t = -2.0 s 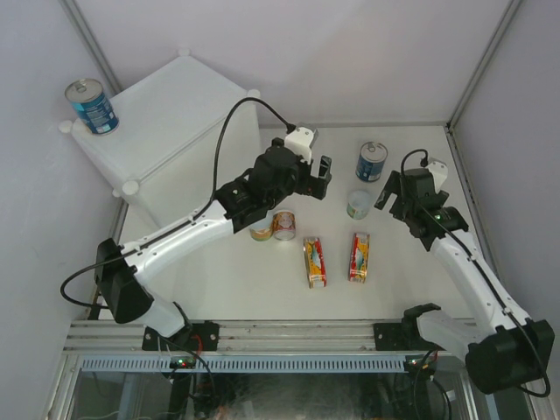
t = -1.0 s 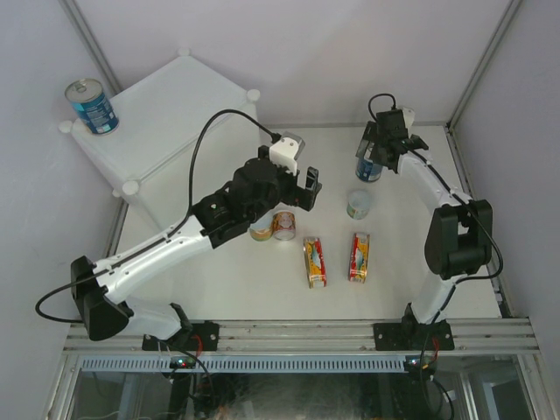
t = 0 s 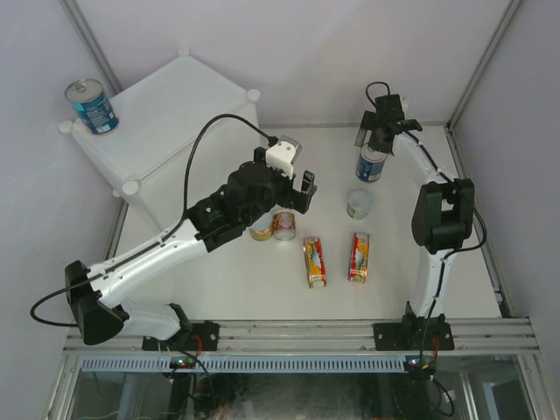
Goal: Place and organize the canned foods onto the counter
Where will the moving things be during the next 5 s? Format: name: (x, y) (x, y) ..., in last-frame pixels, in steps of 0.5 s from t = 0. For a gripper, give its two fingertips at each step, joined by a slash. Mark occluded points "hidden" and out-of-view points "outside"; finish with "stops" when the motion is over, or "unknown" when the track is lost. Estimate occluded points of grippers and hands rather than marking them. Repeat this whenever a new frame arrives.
large blue-labelled can: (371, 162) (371, 162) (371, 162) (371, 162) (368, 164) (351, 174) (352, 167) (343, 157) (327, 158) (308, 188) (276, 209)
robot's left gripper: (285, 171)/(315, 187) (276, 174)/(306, 190) (276, 171)/(306, 186) (275, 171)/(305, 185) (269, 174)/(300, 188) (261, 174)/(292, 185) (256, 171)/(288, 181) (241, 166)/(275, 173) (220, 167)/(256, 171) (201, 178)/(236, 178) (184, 186)/(219, 183)
robot's right gripper: (365, 145)/(394, 153) (364, 148)/(392, 155) (362, 154)/(389, 160) (363, 154)/(387, 160) (358, 156)/(383, 161) (341, 168)/(366, 170) (339, 161)/(366, 162) (332, 153)/(359, 153) (316, 143)/(346, 140) (293, 176)/(324, 165) (267, 213)/(296, 194)

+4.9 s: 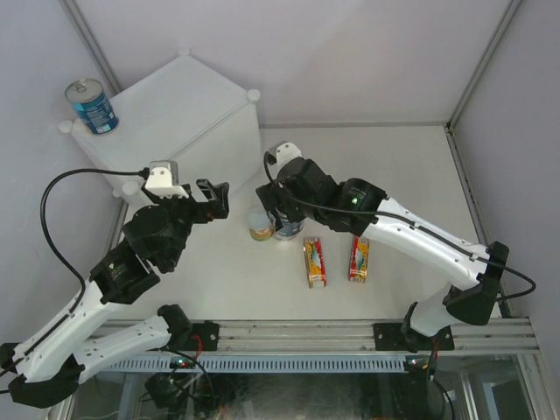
large blue-labelled can: (286, 218) (246, 181) (213, 166) (227, 199) (241, 236) (229, 251) stops
robot's left gripper: (190, 184)/(225, 182) (154, 192)/(189, 184) (139, 204)/(174, 192) (134, 210)/(168, 197) (142, 209)/(175, 197) (142, 212)/(175, 200) (141, 212)/(176, 201) (156, 207)/(190, 196) (174, 212)/(205, 200) (213, 231)/(241, 219) (217, 244)/(244, 230)
robot's right gripper: (272, 211)/(301, 194) (231, 176)/(262, 158) (200, 161)/(230, 144) (225, 212)/(251, 192) (226, 237)/(249, 218) (212, 253)/(233, 233) (213, 255)/(234, 235) (210, 245)/(233, 222) (253, 246)/(279, 224) (298, 236)/(328, 223) (312, 237)/(342, 227)

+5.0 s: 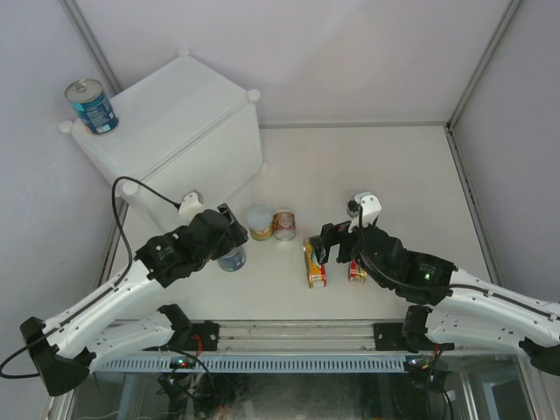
large blue-labelled can: (228, 250) (228, 250) (228, 250) (228, 250) (228, 250) (229, 249) (231, 249) (231, 249) (233, 250) (228, 256) (219, 229)
robot's left gripper: (217, 245)/(244, 231) (208, 254)/(235, 238) (209, 254)/(237, 239) (212, 251)/(239, 237) (211, 250)/(239, 235) (212, 249)/(240, 235) (215, 250)/(242, 236) (216, 249)/(243, 236) (217, 251)/(244, 239) (212, 255)/(239, 244) (208, 233)/(237, 222)

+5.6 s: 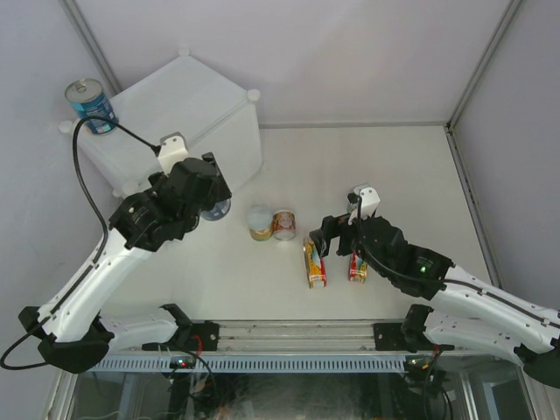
large blue-labelled can: (210, 196) (192, 178) (162, 153) (137, 131) (129, 139) (124, 139) (124, 135) stops
robot's left gripper: (187, 193)/(220, 181) (166, 172)/(200, 158) (128, 151)/(163, 131) (101, 131)/(133, 105) (98, 138)/(127, 113) (96, 138)/(123, 114) (97, 134)/(124, 111) (93, 133)/(120, 110) (94, 133)/(122, 110) (92, 125)/(120, 99) (84, 120)/(112, 92)

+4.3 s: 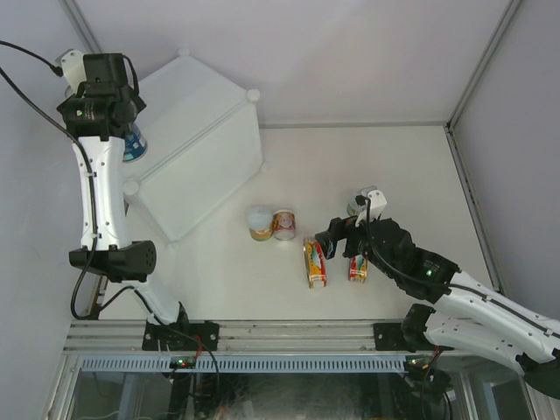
robot's left gripper: (95, 132)/(123, 108) (88, 122)/(116, 94) (69, 124)/(97, 92) (104, 136)/(141, 111) (208, 175)/(248, 174) (240, 208)/(274, 212) (241, 235)/(271, 237) (248, 228)/(278, 231) (245, 227)/(274, 228) stops
robot's right gripper: (317, 234)/(346, 226) (317, 236)/(345, 227) (315, 237)/(343, 228) (310, 232)/(339, 223) (327, 229)/(357, 226) (345, 224)/(375, 228) (343, 225)/(373, 229) (341, 227)/(371, 229) stops

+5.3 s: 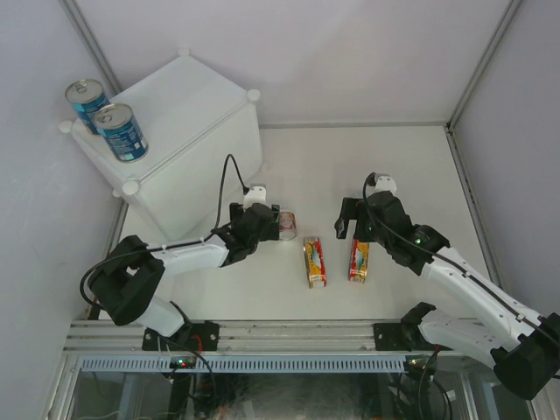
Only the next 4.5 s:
robot's left gripper: (246, 222)/(272, 224) (249, 221)/(272, 222) (249, 222)/(272, 223) (244, 222)/(268, 223) (240, 216)/(265, 218) (239, 184)/(267, 188) (216, 149)/(248, 151) (182, 111)/(215, 106) (164, 101)/(195, 92) (166, 96)/(194, 87)

